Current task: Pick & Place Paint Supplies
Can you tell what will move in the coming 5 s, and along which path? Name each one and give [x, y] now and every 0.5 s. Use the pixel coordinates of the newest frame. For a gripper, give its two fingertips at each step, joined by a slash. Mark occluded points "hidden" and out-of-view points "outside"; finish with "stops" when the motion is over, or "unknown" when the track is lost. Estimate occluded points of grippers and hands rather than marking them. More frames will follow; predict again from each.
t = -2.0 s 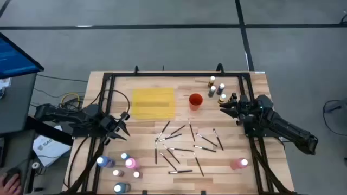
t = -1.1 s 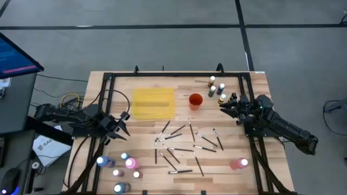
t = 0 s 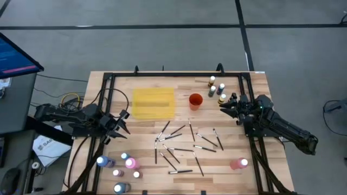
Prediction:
robot's left gripper: [129, 134]/[127, 138] [117, 124]/[113, 127] [90, 84]/[86, 86] [103, 77]/[100, 80] [149, 94]/[144, 101] [138, 119]/[136, 127] [113, 150]/[112, 158] [103, 157]/[101, 166] [98, 158]/[96, 167] [102, 155]/[100, 165] [103, 156]/[101, 166]

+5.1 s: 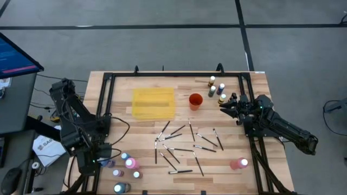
large blue paint bottle: [106, 162] [106, 162] [106, 162] [106, 162] [106, 161] [107, 158] [111, 145] [124, 133] [136, 108] [140, 94] [139, 92]
robot's left gripper: [103, 156]/[101, 166] [103, 156]/[101, 166] [102, 156]/[100, 166] [101, 157]/[100, 165] [102, 158]/[101, 163] [104, 153]/[104, 157] [107, 140]/[108, 143] [116, 130]/[118, 132] [131, 102]/[134, 103] [136, 89]/[139, 91] [136, 87]/[139, 88]

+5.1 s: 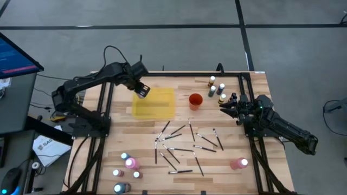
robot's left gripper: [137, 87]/[140, 88] [136, 87]/[139, 89] [136, 89]/[140, 91] [136, 88]/[140, 90] [135, 86]/[141, 90] [135, 86]/[141, 91] [140, 115]/[137, 123] [143, 143]/[139, 153] [137, 156]/[133, 167] [131, 159]/[128, 169] [130, 157]/[127, 167]

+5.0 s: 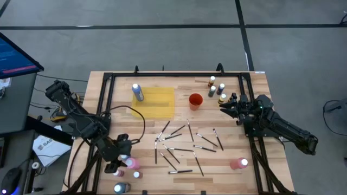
large pink paint bottle: [132, 164] [132, 164] [132, 164] [132, 163] [136, 157] [144, 135] [144, 108] [139, 100] [138, 98] [137, 97] hidden
robot's left gripper: [130, 157]/[127, 167] [131, 158]/[128, 168] [132, 158]/[129, 166] [132, 159]/[130, 166] [136, 155]/[135, 160] [143, 133]/[144, 137] [139, 98]/[142, 101] [134, 93]/[137, 96] [133, 93]/[136, 95] stops

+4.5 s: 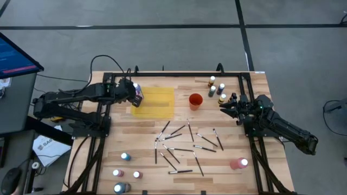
robot's left gripper: [132, 91]/[135, 93] [134, 91]/[138, 93] [134, 92]/[138, 94] [135, 92]/[138, 93] [135, 93]/[138, 94] [134, 92]/[139, 94] [133, 93]/[140, 97] [139, 112]/[138, 116] [130, 93]/[118, 97] [143, 127]/[131, 131] [145, 148]/[137, 155]

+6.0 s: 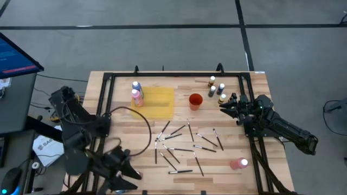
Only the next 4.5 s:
robot's left gripper: [140, 180]/[136, 188] [130, 194]/outside [121, 189]/outside [123, 188]/outside [124, 184]/outside [118, 183]/[114, 194] [120, 185]/outside [119, 187]/outside [121, 186]/outside [120, 187]/[119, 194]

